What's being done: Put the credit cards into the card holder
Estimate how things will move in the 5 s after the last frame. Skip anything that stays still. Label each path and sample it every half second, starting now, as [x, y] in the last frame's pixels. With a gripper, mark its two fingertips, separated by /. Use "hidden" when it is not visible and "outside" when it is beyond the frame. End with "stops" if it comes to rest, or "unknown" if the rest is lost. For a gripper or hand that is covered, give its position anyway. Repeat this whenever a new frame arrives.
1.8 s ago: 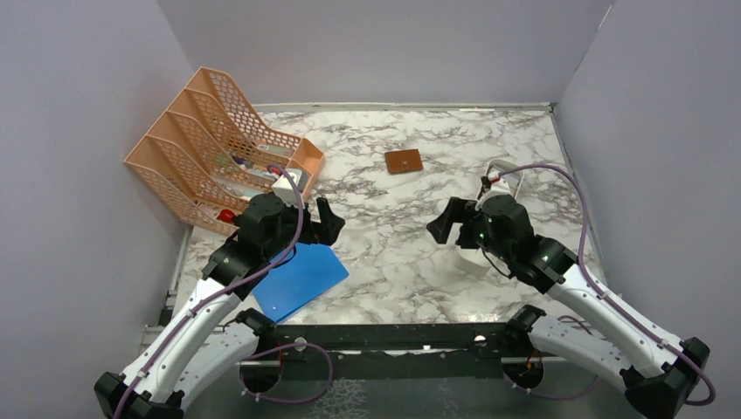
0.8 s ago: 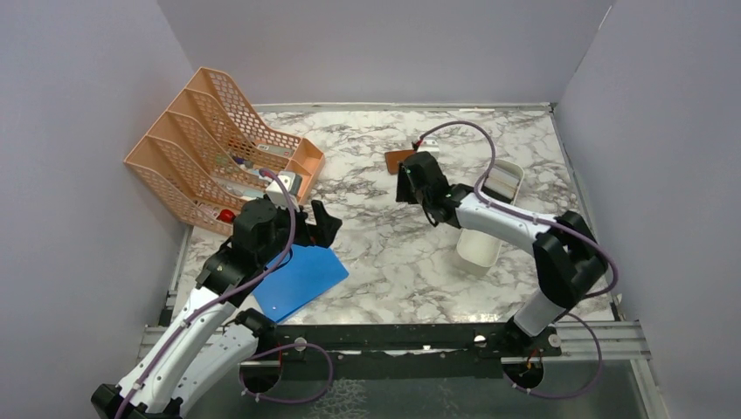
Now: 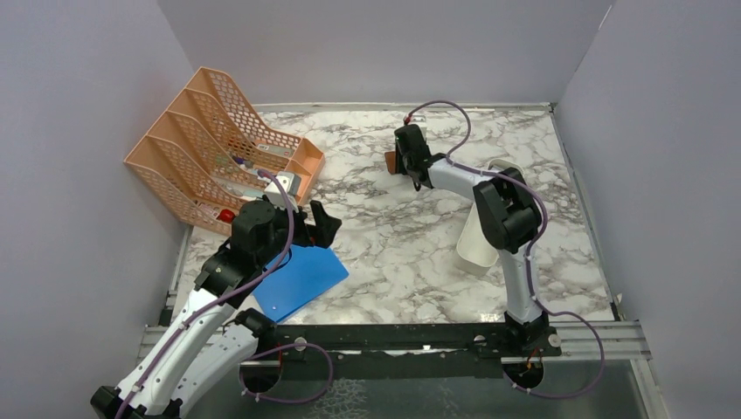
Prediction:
brown leather card holder: [403, 161] [399, 166] [390, 184] [383, 201] [383, 210] [383, 217] [380, 217] [357, 205] [356, 204] [359, 205] [361, 209]
robot's left gripper: [309, 214]/[339, 220] [308, 214]/[339, 220] [310, 218]/[340, 221] [343, 216]/[365, 222] [361, 209]/[372, 215] [369, 213]/[369, 213] [363, 213]/[363, 213] [345, 204]/[345, 204] [335, 194]/[335, 194] [347, 207]/[347, 207] [350, 211]/[350, 211]
robot's right gripper: [400, 164]/[411, 164] [403, 169]/[403, 169] [401, 196]/[401, 196] [390, 205]/[390, 205] [392, 219]/[392, 219] [393, 224]/[393, 224] [395, 234]/[395, 234] [392, 220]/[392, 213] [375, 208]/[381, 207] [366, 214]/[375, 213] [371, 215]/[376, 215]

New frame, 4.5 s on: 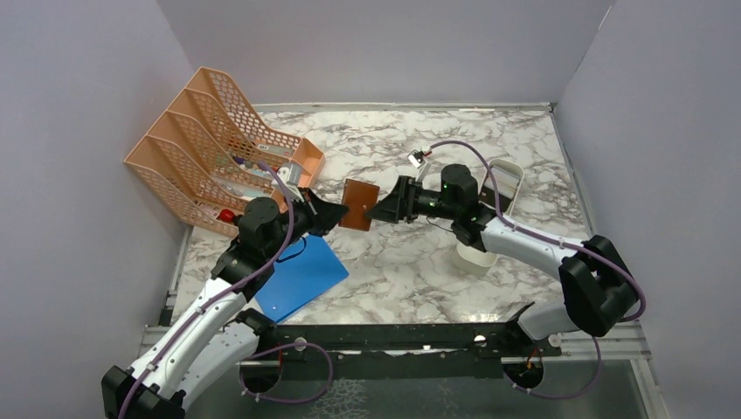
brown leather card holder: [359, 205] [361, 209] [364, 213] [366, 217] [369, 233] [377, 255] [398, 257] [397, 256] [394, 255] [387, 254] [381, 252]
robot's left gripper: [346, 206]/[346, 206] [350, 211]/[350, 211] [354, 214]/[354, 214] [357, 216]/[357, 216] [339, 226]/[356, 224] [336, 235]/[353, 232] [343, 240]/[358, 237] [362, 243]/[378, 241] [362, 246]/[379, 244] stops
robot's right gripper: [366, 214]/[375, 213] [371, 215]/[375, 215] [383, 219]/[384, 218] [386, 224]/[387, 224] [385, 237]/[386, 236] [386, 252]/[387, 252] [418, 258]/[420, 258] [413, 259]/[414, 259] [407, 259]/[408, 259] [402, 258]/[403, 257] [399, 256]/[400, 256]

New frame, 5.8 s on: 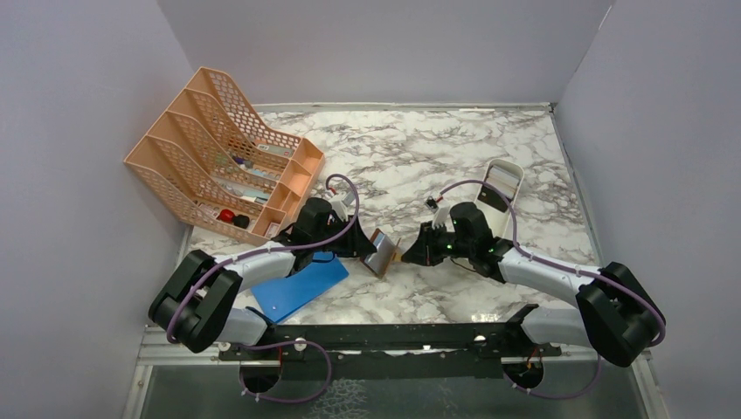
robot's right gripper: [403, 257]/[404, 257] [406, 257]/[408, 257] [408, 260]/[411, 259] [406, 260]/[411, 259] [403, 256]/[409, 254] [400, 247]/[413, 246] [383, 235]/[395, 237] [370, 227]/[380, 231] [365, 227]/[375, 232] [381, 244]/[388, 246] [395, 243]/[399, 243]

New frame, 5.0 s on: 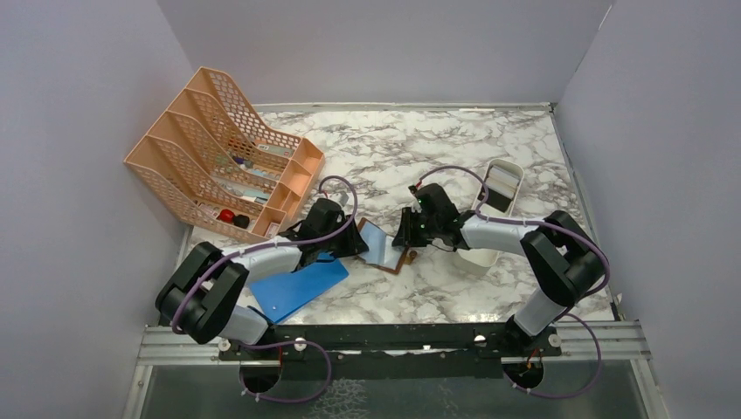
brown leather card holder: [382, 247] [381, 247] [380, 245] [382, 248] [383, 252] [381, 252] [379, 252] [382, 253] [386, 254] [393, 253] [400, 251]
robot's left gripper: [359, 248]/[366, 247] [348, 249]/[360, 246] [350, 239]/[355, 239] [356, 254]/[358, 254] [354, 239]/[361, 237] [371, 242]/[377, 241] [387, 253]/[393, 253] [395, 254]/[401, 255] [401, 252]/[407, 253] [404, 251]/[411, 253] [393, 247]/[401, 249]
robot's right gripper: [395, 243]/[399, 243] [398, 242]/[401, 241] [397, 242]/[400, 242] [380, 243]/[382, 243] [381, 242]/[384, 242] [382, 226]/[389, 224] [417, 191]/[426, 190] [391, 216]/[396, 216] [387, 234]/[393, 234] [387, 233]/[396, 232] [406, 237]/[409, 237]

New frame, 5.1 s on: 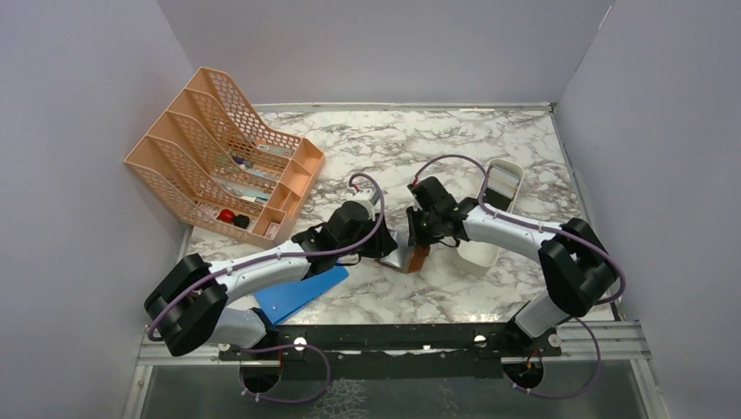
brown leather card holder: [402, 251] [408, 251] [410, 251] [414, 250] [415, 250] [415, 251] [418, 260] [420, 269] [420, 269] [420, 269] [404, 258]
robot's left gripper: [388, 244]/[396, 245] [379, 249]/[386, 250] [379, 240]/[389, 240] [389, 241]/[399, 242] [385, 236]/[397, 236] [389, 235]/[400, 236] [390, 235]/[401, 236] [397, 243]/[408, 245] [400, 245]/[410, 248] [407, 240]/[416, 243] [403, 247]/[403, 247]
robot's right gripper: [410, 244]/[413, 243] [416, 251]/[419, 250] [418, 253]/[422, 252] [418, 253]/[422, 252] [417, 254]/[421, 253] [414, 251]/[419, 250] [420, 276]/[424, 276] stops

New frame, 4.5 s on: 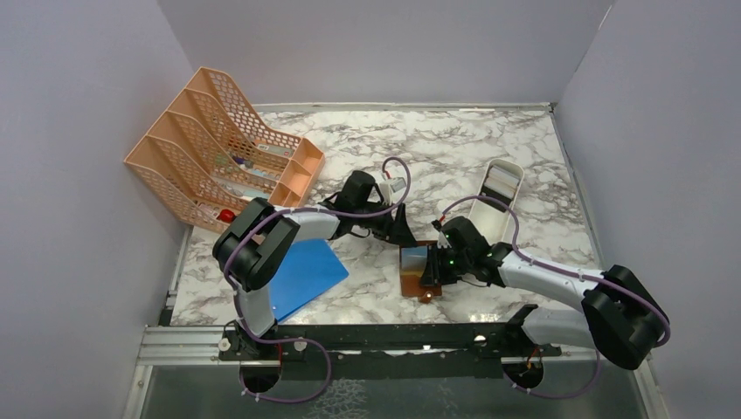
brown leather card holder: [420, 269] [403, 258] [387, 247] stops
robot's left gripper: [407, 240]/[416, 243] [403, 247]/[403, 247] [371, 238]/[371, 238] [366, 233]/[366, 233] [363, 237]/[363, 237] [362, 244]/[369, 243] [359, 228]/[374, 226] [364, 230]/[381, 231] [364, 231]/[380, 233] [369, 236]/[369, 236] [358, 242]/[358, 242]
robot's right gripper: [421, 281]/[426, 281] [420, 278]/[426, 277] [392, 238]/[406, 239] [374, 228]/[386, 231] [375, 235]/[380, 236] [386, 247]/[389, 247] [387, 247]/[391, 246] [387, 247]/[390, 246] [377, 239]/[381, 239] [380, 242]/[384, 242] [392, 245]/[396, 245]

